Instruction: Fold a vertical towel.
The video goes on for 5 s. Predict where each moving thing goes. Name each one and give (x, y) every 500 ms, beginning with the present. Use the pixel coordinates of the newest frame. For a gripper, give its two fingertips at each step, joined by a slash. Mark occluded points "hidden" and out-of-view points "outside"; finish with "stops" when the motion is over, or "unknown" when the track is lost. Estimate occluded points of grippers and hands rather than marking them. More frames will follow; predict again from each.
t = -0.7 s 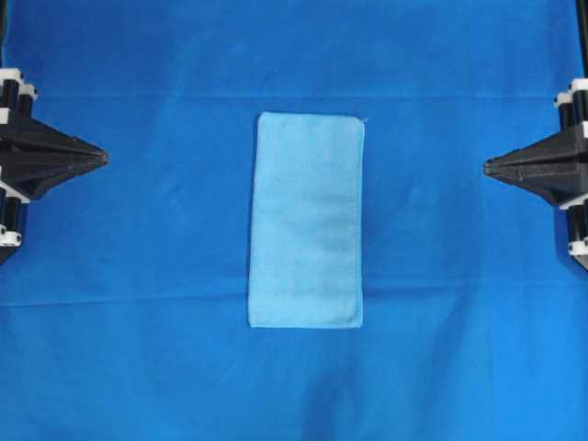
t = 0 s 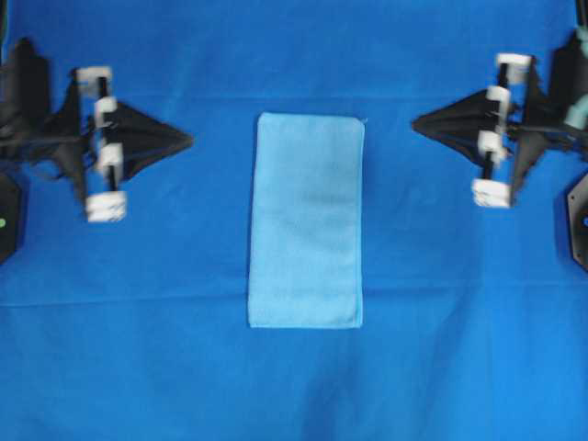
light blue towel: (307, 220) (307, 220) (307, 220) (308, 220) (308, 213) (309, 197) (309, 182) (308, 167) (306, 198) (306, 208) (306, 211)
robot's left gripper: (192, 133)/(193, 141) (251, 96)/(268, 143) (266, 99)/(282, 137) (265, 123)/(270, 135) (265, 120)/(268, 128) (262, 90)/(266, 99) (269, 60)/(273, 69) (260, 84)/(263, 94) (252, 187)/(252, 197) (257, 226)/(257, 236) (261, 229)/(260, 249)
robot's right gripper: (412, 134)/(416, 115) (361, 136)/(379, 90) (345, 141)/(362, 98) (349, 133)/(355, 117) (346, 124)/(352, 108) (350, 108)/(357, 91) (358, 78)/(366, 61) (355, 90)/(361, 70) (364, 198)/(366, 177) (354, 233)/(355, 214) (351, 242)/(352, 222)

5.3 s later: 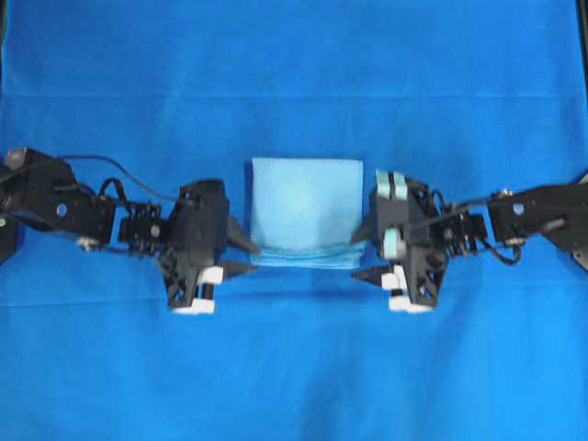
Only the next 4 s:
robot's left gripper: (261, 248)/(259, 271) (248, 269)/(243, 294) (204, 218)/(198, 248) (100, 173)/(94, 205) (60, 163)/(56, 191) stops
robot's right gripper: (355, 287)/(353, 232) (360, 302)/(354, 252) (394, 281)/(383, 221) (500, 240)/(487, 176) (524, 217)/(518, 162) (521, 210)/(517, 157) stops

